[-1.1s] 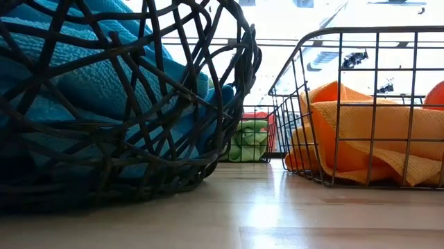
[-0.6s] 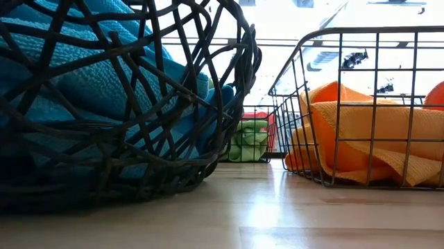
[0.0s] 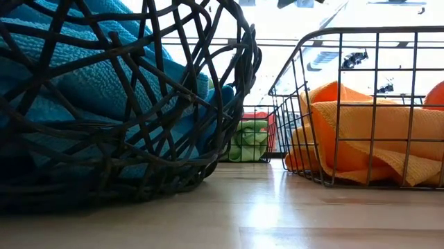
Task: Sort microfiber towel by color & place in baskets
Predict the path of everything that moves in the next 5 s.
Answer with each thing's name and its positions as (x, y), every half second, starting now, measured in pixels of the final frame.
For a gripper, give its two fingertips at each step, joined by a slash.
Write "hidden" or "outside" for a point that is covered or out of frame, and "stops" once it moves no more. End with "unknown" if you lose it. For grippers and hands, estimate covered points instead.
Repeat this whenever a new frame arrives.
robot's left gripper: (141, 12)/(141, 11) (135, 38)/(135, 38) (136, 44)/(136, 44) (136, 43)/(136, 43) (136, 43)/(136, 43) (130, 38)/(130, 38) (117, 18)/(117, 18) stops
robot's right gripper: (279, 9)/(279, 9) (323, 5)/(323, 5) (349, 5)/(349, 5) (356, 9)/(356, 9) (348, 45)/(348, 45) (352, 68)/(352, 68) (354, 57)/(354, 57) stops

